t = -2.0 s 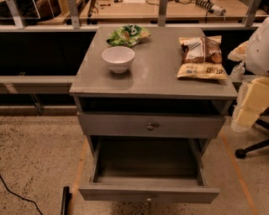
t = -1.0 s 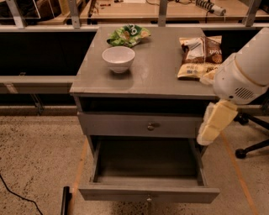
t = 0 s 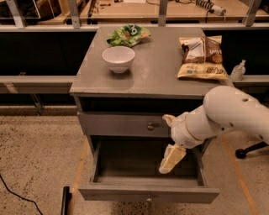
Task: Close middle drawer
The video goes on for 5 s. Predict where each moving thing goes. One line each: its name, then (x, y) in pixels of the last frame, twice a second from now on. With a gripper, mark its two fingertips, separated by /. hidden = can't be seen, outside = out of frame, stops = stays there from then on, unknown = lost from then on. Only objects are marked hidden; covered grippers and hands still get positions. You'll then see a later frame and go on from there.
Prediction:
robot gripper: (163, 117)/(162, 171) (166, 117)/(162, 170) (170, 125)/(166, 177) (174, 139)/(172, 190) (174, 145)/(173, 196) (173, 147)/(173, 197) (172, 149)/(174, 199) (170, 152)/(171, 198) (166, 157)/(168, 195) (165, 169)/(168, 194) (165, 174)/(167, 190)

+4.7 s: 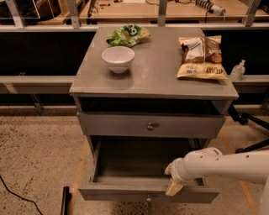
grey wooden drawer: (149, 170) (148, 167) (148, 165) (148, 163) (148, 162) stops
robot gripper: (165, 172)/(168, 194) (165, 175)/(166, 189) (165, 174)/(166, 185) (165, 172)/(165, 182) (164, 170)/(165, 179) (164, 165)/(164, 180) (163, 161)/(164, 181) (167, 148)/(169, 193) (167, 146)/(169, 189) (167, 151)/(169, 182) (166, 154)/(168, 178)

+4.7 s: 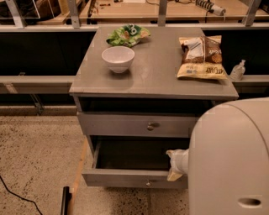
robot gripper: (167, 152)/(169, 180) (166, 155)/(167, 177) (165, 158)/(166, 174) (165, 160)/(165, 172) (164, 160)/(165, 172) (164, 160)/(165, 172) (164, 160)/(165, 172) (164, 160)/(165, 172) (163, 157)/(164, 172) (161, 157)/(161, 170) (159, 161)/(159, 167)

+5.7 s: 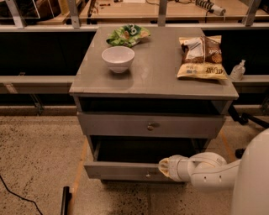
grey wooden drawer: (148, 157) (148, 157) (148, 157) (148, 157) (148, 156) (148, 156) (148, 155) (148, 154) (148, 153) (148, 152) (148, 150)

